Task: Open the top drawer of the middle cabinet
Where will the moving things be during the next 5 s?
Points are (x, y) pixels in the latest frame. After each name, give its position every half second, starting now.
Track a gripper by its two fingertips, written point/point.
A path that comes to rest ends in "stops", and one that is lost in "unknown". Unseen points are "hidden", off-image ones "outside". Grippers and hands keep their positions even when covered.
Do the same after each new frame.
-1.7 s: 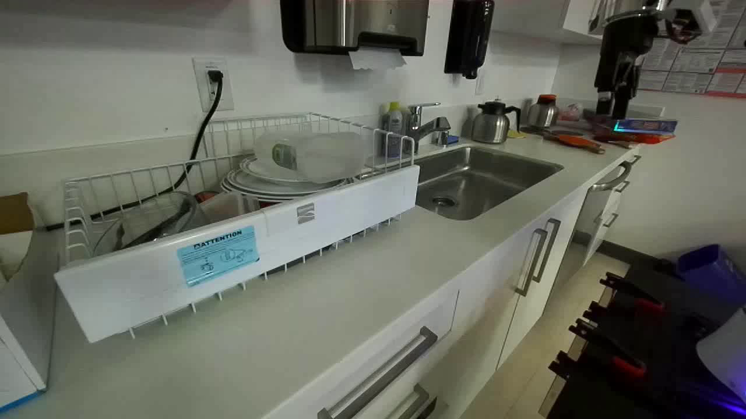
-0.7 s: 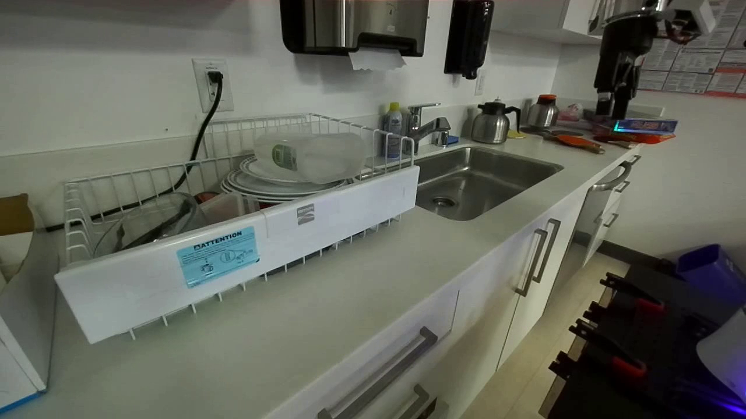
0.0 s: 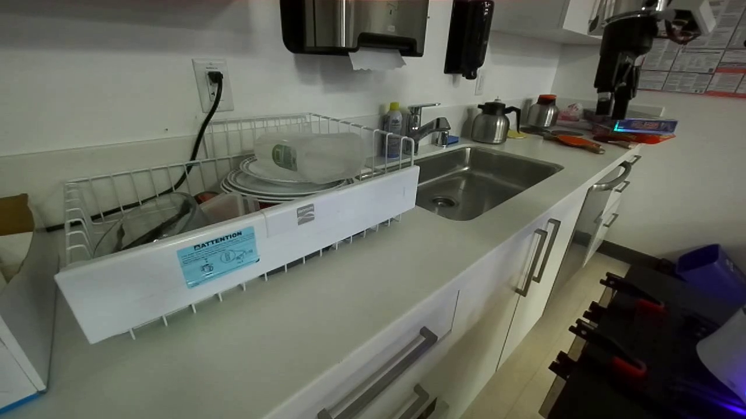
gripper: (615, 119)/(602, 115) (612, 124)/(606, 123) (621, 143)/(630, 151) (588, 144)/(595, 149) (553, 179)/(589, 189) (563, 231)/(642, 262) (562, 233)/(639, 273) (599, 310)/(710, 403) (584, 368)/outside (585, 377)/outside (603, 408)/outside

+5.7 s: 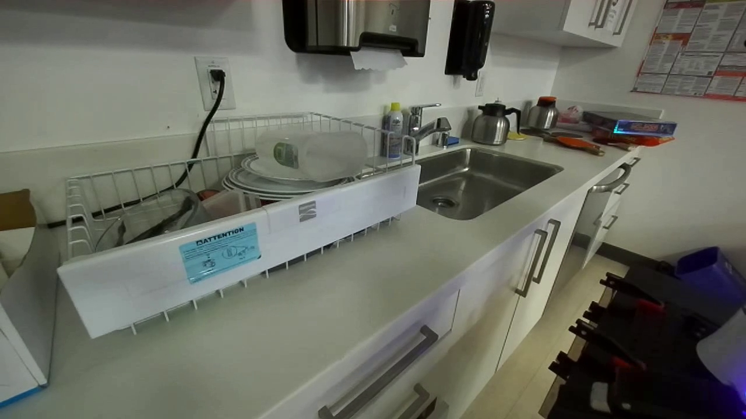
gripper: (564, 406)/outside outside outside outside outside outside (411, 410)/outside (395, 398)/outside (384, 398)/outside (378, 397)/(381, 418) (372, 377)/(374, 399)

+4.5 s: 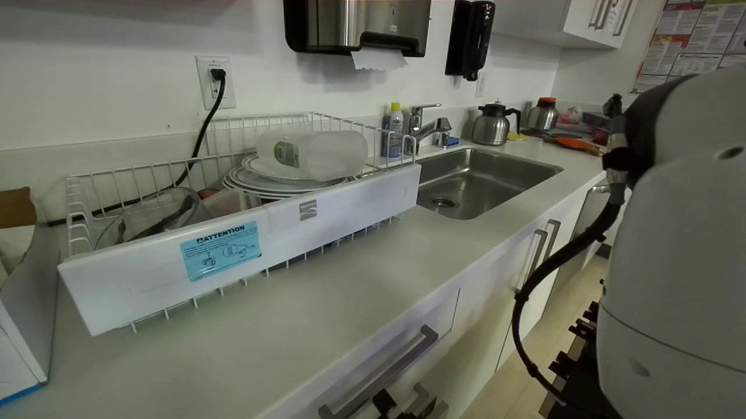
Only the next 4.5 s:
white drawer with metal handle: (375, 368) (375, 368) (375, 368) (376, 368) (381, 369) (414, 371) (434, 373) (439, 375) stops
gripper: (379, 398)/outside (372, 378)/(375, 400) (367, 371)/(369, 384) (367, 377)/(368, 382) (371, 380)/(371, 385) outside outside outside outside outside

